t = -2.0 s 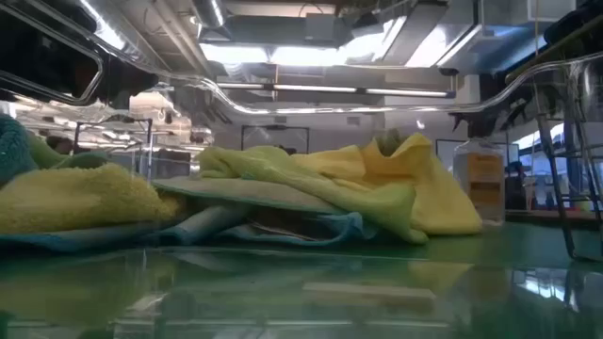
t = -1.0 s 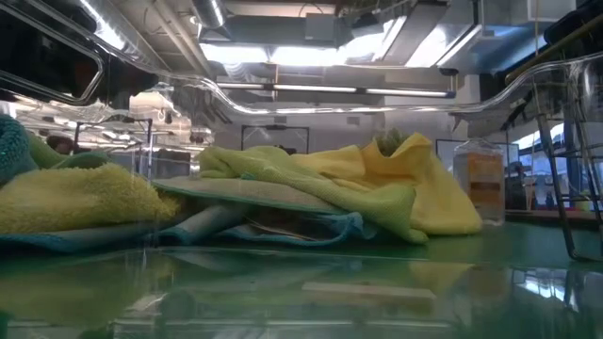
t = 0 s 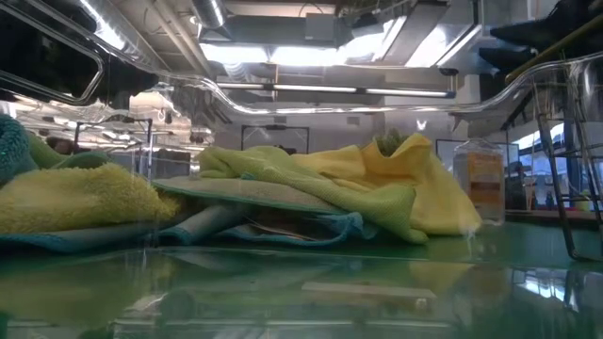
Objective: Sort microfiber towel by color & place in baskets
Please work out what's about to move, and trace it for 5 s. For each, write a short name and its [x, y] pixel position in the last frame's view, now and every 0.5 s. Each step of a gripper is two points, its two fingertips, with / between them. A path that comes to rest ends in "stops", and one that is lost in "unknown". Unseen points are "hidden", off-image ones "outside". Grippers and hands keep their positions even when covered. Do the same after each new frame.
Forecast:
smooth yellow microfiber towel: [400, 184] [400, 184] [400, 184] [403, 175] [408, 152] [418, 119] [448, 44] [528, 30] hidden hidden hidden
right gripper: [490, 32]/[478, 53] [448, 31]/[470, 55] [417, 82]/[456, 97] [406, 120]/[430, 125] [403, 78]/[418, 80] [401, 43]/[409, 43] outside outside outside outside outside

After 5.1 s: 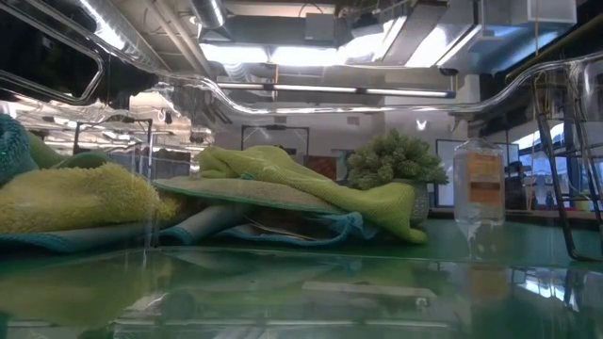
left gripper: [124, 109]/[155, 83] [125, 103]/[155, 70] [125, 96]/[155, 57] [128, 88]/[158, 41] [139, 73]/[169, 23] [164, 69]/[197, 29] [196, 96]/[237, 68] [229, 122]/[277, 106] [244, 146]/[269, 138] [255, 157]/[266, 155] [260, 150]/[270, 148]
right gripper: outside outside outside outside outside [461, 20]/[471, 24] [449, 38]/[460, 40] [437, 57]/[449, 57] stops

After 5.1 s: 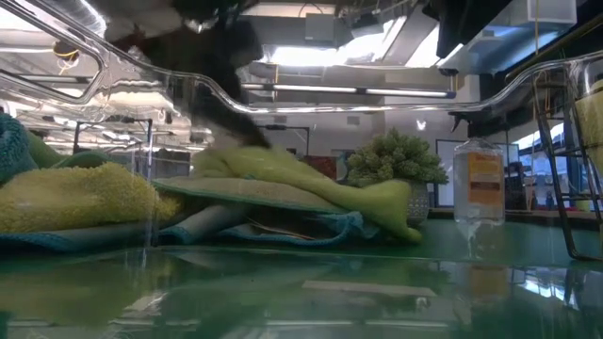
light green microfiber towel: [301, 180] [305, 138] [267, 99] [219, 60] [190, 79] [189, 132] [191, 156] [186, 176] [184, 181] stops
left gripper: [261, 149]/[271, 147] [282, 62]/[291, 57] outside outside outside [192, 66]/[201, 63] [192, 113]/[203, 111] [195, 157]/[205, 156] [196, 167]/[205, 166] [192, 148]/[208, 150] [187, 122]/[213, 128]
right gripper: [436, 57]/[448, 57] [435, 57]/[447, 57] [435, 56]/[446, 57] [434, 56]/[445, 57] [433, 56]/[445, 57] [433, 56]/[445, 57] [433, 56]/[445, 57] [433, 56]/[445, 57] [430, 52]/[440, 52] [394, 49]/[406, 45] [337, 49]/[354, 40]

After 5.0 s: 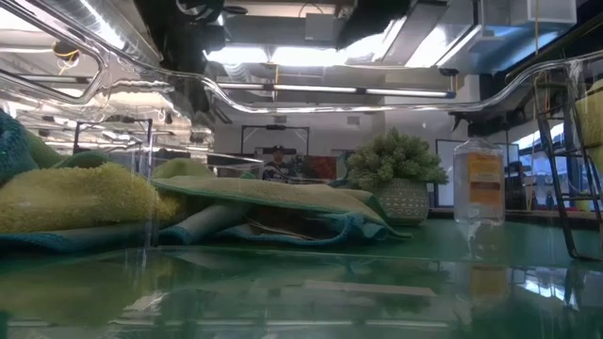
gray towel with blue trim: [318, 191] [318, 191] [318, 191] [318, 191] [318, 191] [313, 186] [307, 164] [302, 120] [298, 80] hidden hidden
left gripper: [187, 122]/[213, 128] [185, 122]/[213, 129] [185, 122]/[213, 129] [185, 122]/[213, 129] [185, 122]/[213, 129] [184, 121]/[213, 126] [172, 72]/[199, 80] [154, 60]/[176, 65] [137, 59]/[157, 59] [133, 65]/[159, 54] [133, 65]/[163, 47]
right gripper: [337, 49]/[354, 40] [312, 135]/[330, 125] [318, 177]/[343, 177] [328, 196]/[349, 196] [334, 196]/[344, 196] [311, 171]/[320, 169] [312, 124]/[323, 121] outside outside outside outside

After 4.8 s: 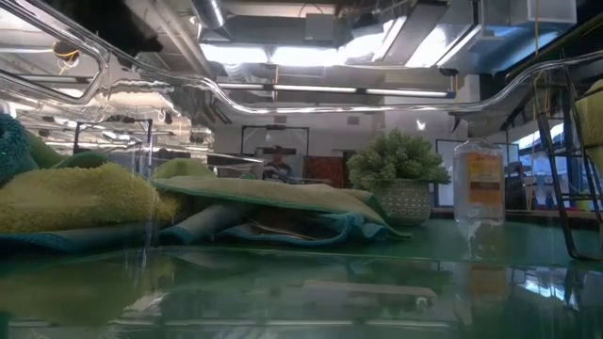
gray towel with blue trim: hidden [308, 79] [320, 171] [340, 179] [361, 187] [377, 193] stops
left gripper: [133, 66]/[163, 49] [133, 64]/[162, 45] [130, 61]/[158, 42] [121, 52]/[146, 41] [113, 44]/[134, 40] [103, 38]/[122, 39] [93, 39]/[113, 38] [82, 39]/[104, 36] [61, 68]/[86, 64] [38, 103]/[66, 98] [21, 139]/[55, 135]

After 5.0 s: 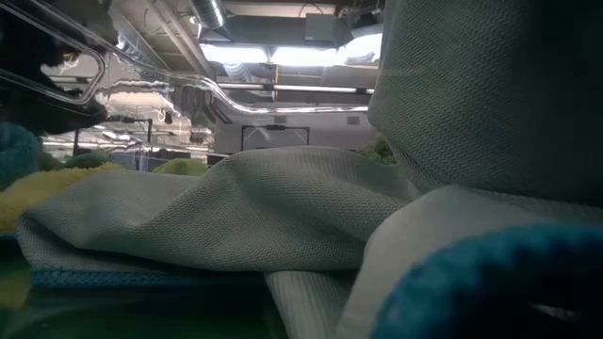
gray towel with blue trim: [377, 193] [377, 193] [377, 193] [377, 193] [377, 193] [377, 196] [377, 199] [377, 202] stops
fluffy teal microfiber towel: [11, 156] [9, 160] [9, 80] [29, 37] [90, 7] [151, 24] [210, 52] [269, 80] [198, 100] [181, 105] [177, 111]
left gripper: [21, 139]/[55, 135] [14, 139]/[45, 135] [5, 14]/[19, 11] outside outside outside outside outside outside outside outside

